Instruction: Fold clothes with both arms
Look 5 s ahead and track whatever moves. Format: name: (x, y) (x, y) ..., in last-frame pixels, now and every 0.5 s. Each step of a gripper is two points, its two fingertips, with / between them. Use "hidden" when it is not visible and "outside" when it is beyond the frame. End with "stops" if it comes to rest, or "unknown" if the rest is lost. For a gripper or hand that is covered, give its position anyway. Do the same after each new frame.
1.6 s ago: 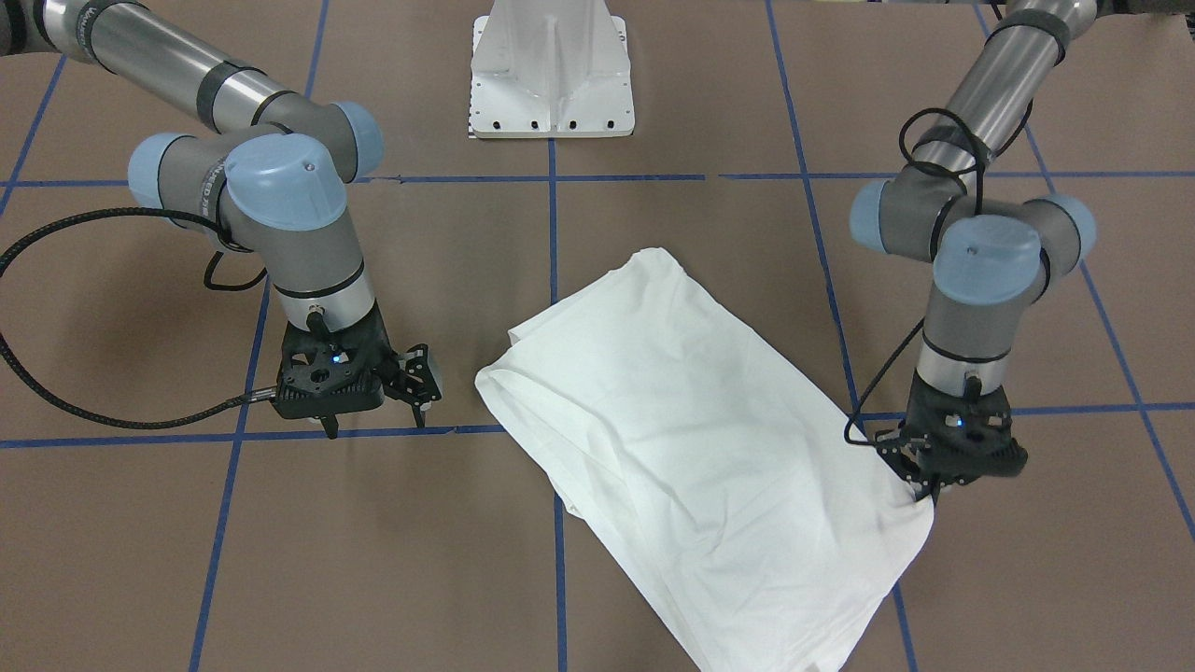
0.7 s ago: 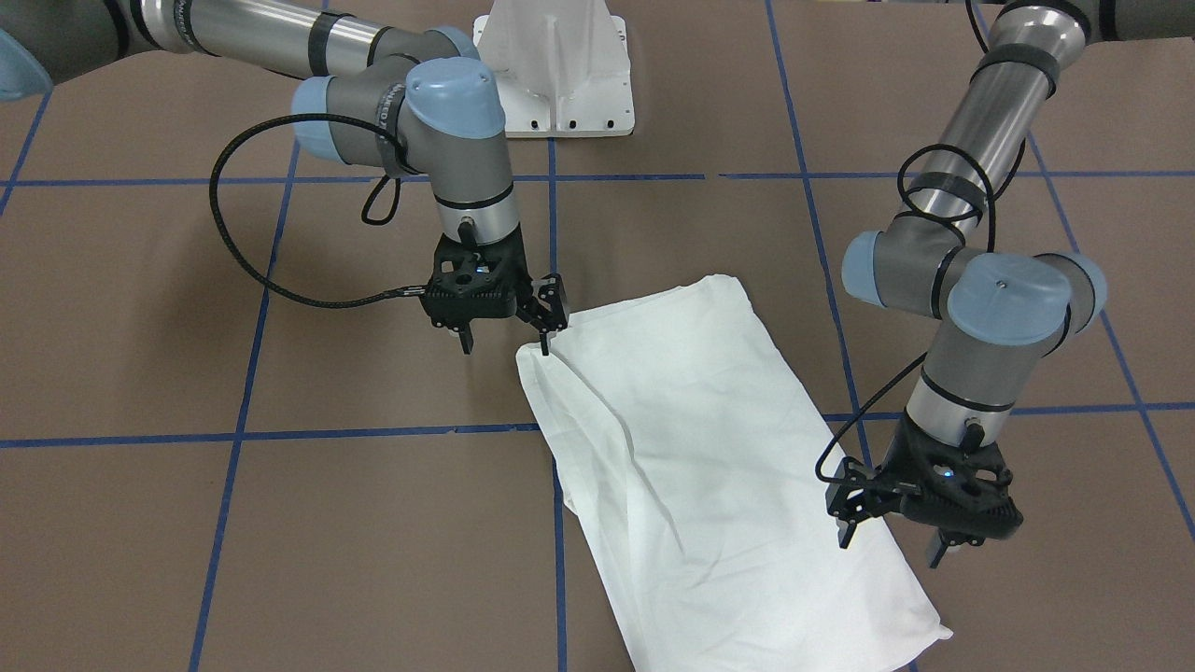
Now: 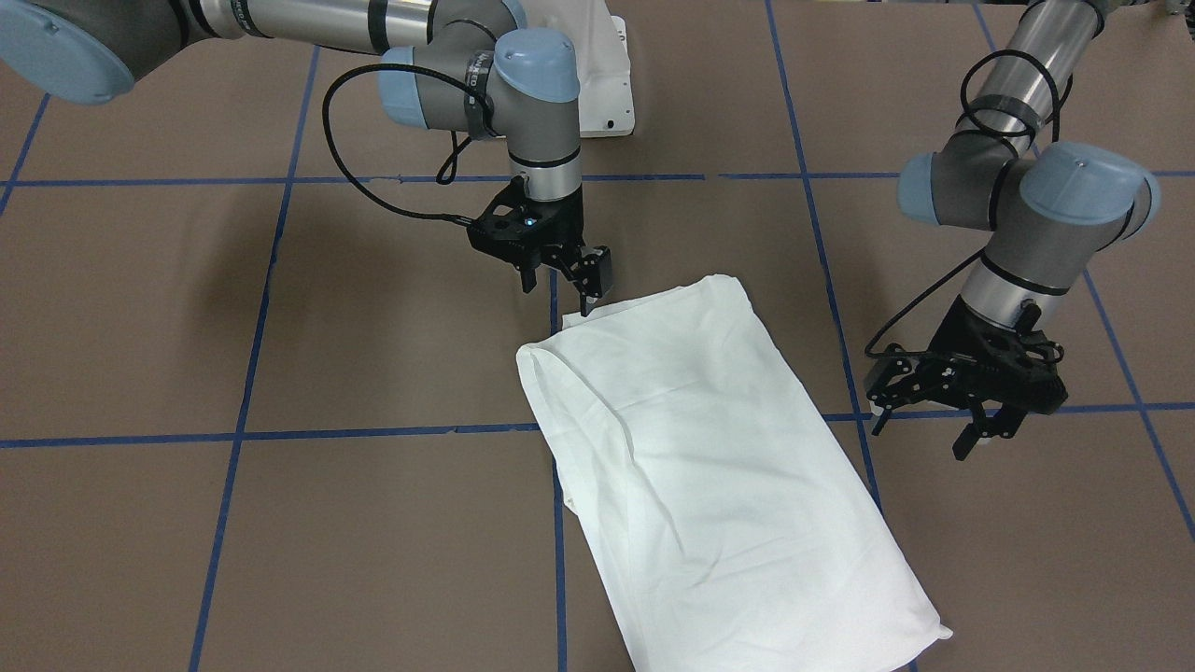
robot's left gripper: (952, 456)/(875, 433) (960, 444)/(883, 421) (964, 439)/(887, 417) (965, 436)/(888, 413) (965, 435)/(888, 413) (947, 412)/(873, 389) (858, 317)/(798, 301) (781, 306)/(731, 301) (756, 307)/(714, 304) (745, 298)/(706, 295) (714, 288)/(704, 286)
robot's right gripper: (584, 313)/(530, 292) (589, 314)/(548, 287) (600, 326)/(563, 302) (590, 340)/(557, 319) (578, 339)/(569, 334) (575, 340)/(573, 339) stops

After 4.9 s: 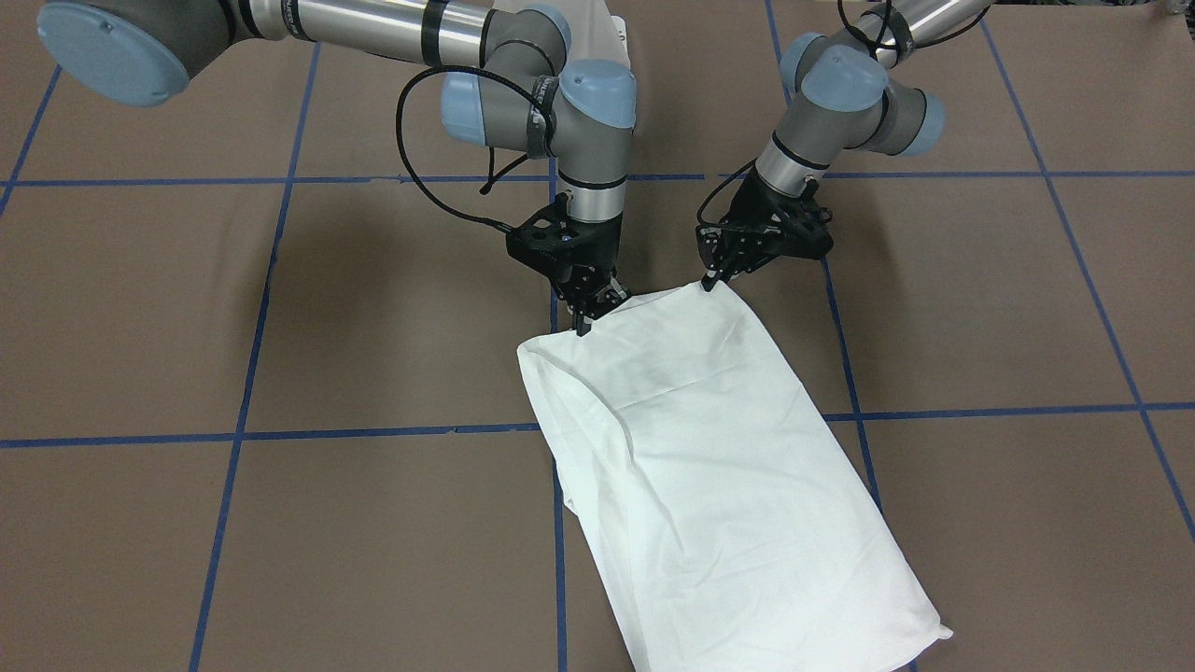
white garment: (719, 485) (674, 448) (632, 411) (615, 363) (598, 315) (601, 317) (617, 349) (625, 369) (627, 377) stops
robot's left gripper: (719, 289)/(702, 287) (682, 271)/(681, 271) (606, 188)/(604, 187) (586, 89)/(584, 89) (607, 88)/(606, 87) (662, 161)/(661, 160) (737, 262)/(735, 262) (769, 342)/(768, 342) (804, 378)/(769, 377) (860, 384)/(785, 372) (862, 384)/(787, 372)
robot's right gripper: (580, 333)/(579, 332) (556, 324)/(555, 323) (473, 253)/(472, 252) (470, 147)/(469, 147) (490, 158)/(488, 157) (508, 233)/(506, 233) (552, 309)/(550, 309) (595, 391)/(593, 390) (614, 420)/(580, 410) (621, 433)/(551, 412) (618, 454)/(562, 432)

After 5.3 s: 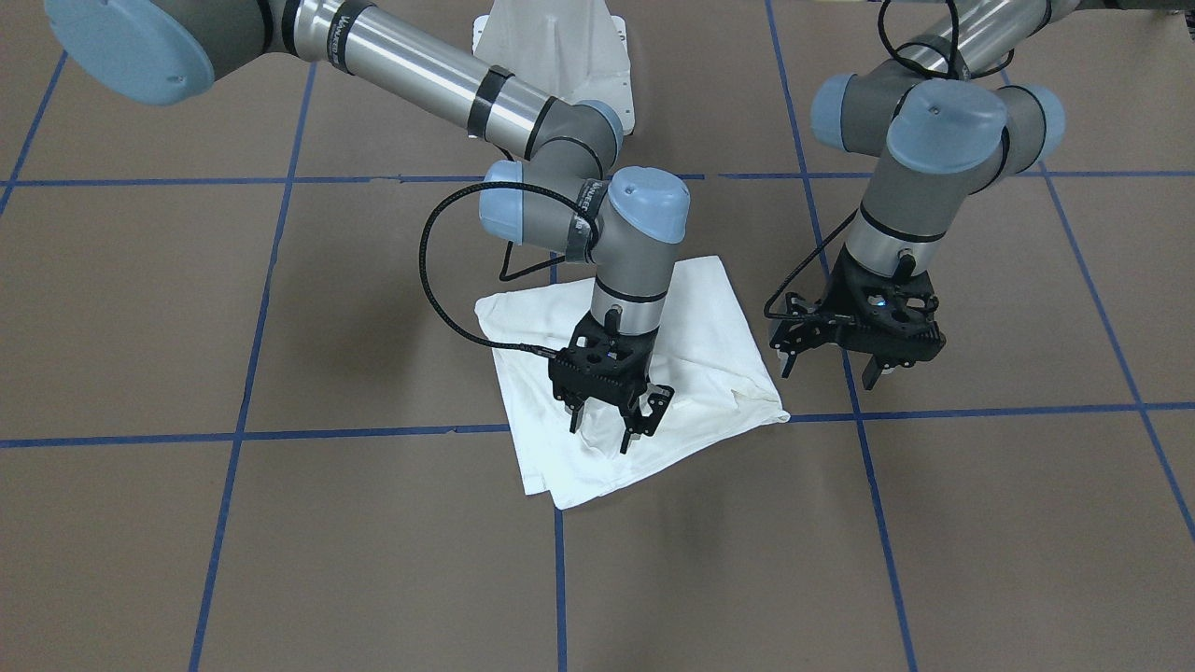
robot's left gripper: (863, 384)/(787, 372) (866, 375)/(790, 363) (871, 369)/(795, 357) (873, 368)/(798, 356) (876, 367)/(800, 355) (880, 364)/(804, 352) (993, 339)/(906, 322) outside/(1178, 243) outside outside outside
robot's right gripper: (622, 449)/(576, 431) (621, 447)/(584, 431) (604, 445)/(603, 444) (574, 467)/(573, 466) (599, 470)/(568, 460) (641, 426)/(570, 408) (534, 408)/(453, 407) (223, 354)/(126, 372) outside outside outside

